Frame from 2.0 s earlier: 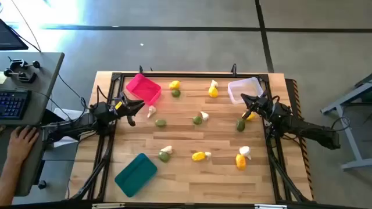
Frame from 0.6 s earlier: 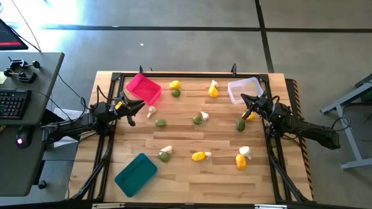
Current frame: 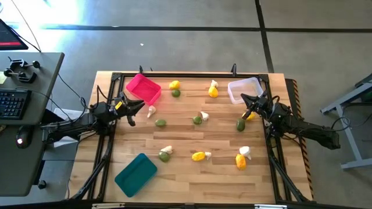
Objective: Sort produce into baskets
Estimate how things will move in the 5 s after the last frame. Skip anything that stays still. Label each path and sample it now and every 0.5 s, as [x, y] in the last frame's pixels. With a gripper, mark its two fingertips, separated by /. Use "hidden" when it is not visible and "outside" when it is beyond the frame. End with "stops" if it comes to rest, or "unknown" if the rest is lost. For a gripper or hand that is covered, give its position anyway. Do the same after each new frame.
robot's right gripper: [241, 94]/[242, 94] [241, 94]/[242, 94] [242, 93]/[242, 93] [239, 97]/[239, 97] [238, 99]/[241, 96] [239, 117]/[243, 111] [220, 125]/[222, 118] [204, 119]/[207, 113] [203, 117]/[207, 110] [208, 116]/[209, 115] [205, 119]/[209, 110]

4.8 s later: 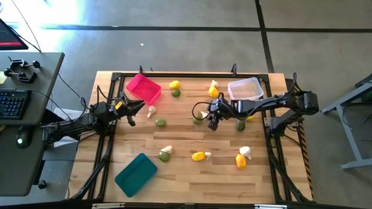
white garlic bulb: [205, 116] [205, 116] [206, 113] [228, 95] hidden hidden hidden hidden hidden hidden hidden
robot's left gripper: [144, 101]/[145, 103] [144, 101]/[145, 103] [144, 101]/[145, 103] [144, 101]/[145, 103] [144, 101]/[145, 103] [144, 101]/[145, 103] [141, 97]/[142, 99] [146, 99]/[146, 99] [157, 96]/[157, 96] [171, 89]/[171, 89] [178, 85]/[179, 90]
robot's right gripper: [207, 117]/[210, 111] [205, 120]/[208, 111] [206, 117]/[207, 113] [232, 94]/[234, 92] [238, 91]/[240, 90] [237, 93]/[242, 90] [239, 87]/[243, 84] [224, 88]/[224, 88] [212, 89]/[212, 89] stops

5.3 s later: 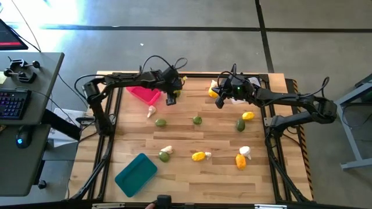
green lime: [176, 93] [176, 93] [176, 93] hidden hidden hidden hidden hidden [152, 97] stops
robot's left gripper: [177, 89]/[178, 95] [176, 90]/[176, 96] [176, 92]/[176, 97] [174, 86]/[174, 90] [147, 86]/[150, 90] [145, 86]/[149, 91] [150, 86]/[153, 90] [159, 96]/[161, 100] [147, 113]/[151, 116] [146, 113]/[151, 117] [146, 112]/[149, 114]

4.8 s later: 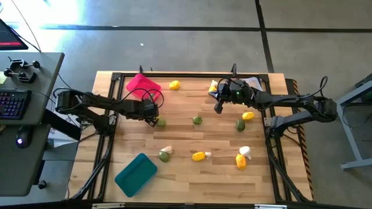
white garlic bulb: hidden [155, 114] [167, 108] [184, 101] [196, 98] [200, 97] [212, 88] [234, 81] [242, 86] hidden hidden
robot's left gripper: [145, 112]/[150, 115] [147, 114]/[148, 114] [164, 116]/[164, 116] [183, 105]/[183, 105] [197, 104]/[197, 104] [199, 103]/[199, 103] [198, 103]/[198, 105] [197, 104]/[197, 107] [197, 104]/[197, 107] [197, 104]/[197, 107] [196, 100]/[196, 103]
robot's right gripper: [209, 93]/[209, 93] [209, 93]/[209, 93] [205, 100]/[206, 98] [200, 106]/[201, 96] [197, 104]/[198, 93] [198, 102]/[198, 94] [205, 90]/[206, 85] [235, 80]/[238, 79] [243, 85]/[247, 85] [242, 86]/[249, 85] [245, 88]/[249, 87]

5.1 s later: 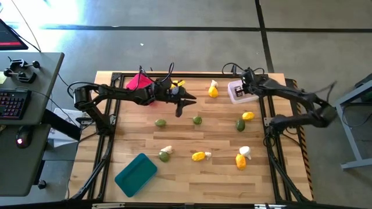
large white garlic bulb: [245, 152] [245, 152] [245, 152] [245, 152] [245, 152] [245, 152] hidden [241, 141] [242, 117] [244, 85] [244, 85]
robot's right gripper: [247, 87]/[249, 86] [235, 89]/[235, 89] [224, 97]/[224, 97] [225, 112]/[225, 112] [236, 140]/[240, 135] [245, 154]/[247, 145] [246, 156]/[246, 147] [245, 150]/[246, 146] [239, 118]/[241, 115] [248, 88]/[251, 87] [251, 88]/[255, 86]

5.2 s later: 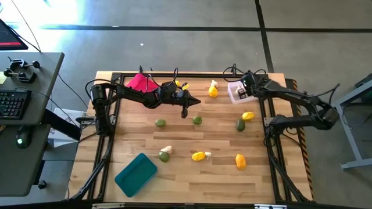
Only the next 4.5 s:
robot's left gripper: [201, 102]/[201, 102] [201, 102]/[201, 102] [199, 102]/[199, 102] [180, 111]/[180, 111] [165, 111]/[165, 113] [165, 96]/[165, 96] [161, 106]/[161, 108] [160, 116]/[160, 124] stops
robot's right gripper: [251, 88]/[255, 87] [249, 91]/[255, 89] [248, 86]/[255, 83] [225, 86]/[225, 86] [220, 90]/[220, 90] [219, 88]/[219, 88] [218, 86]/[218, 86] [215, 89]/[215, 89] stops

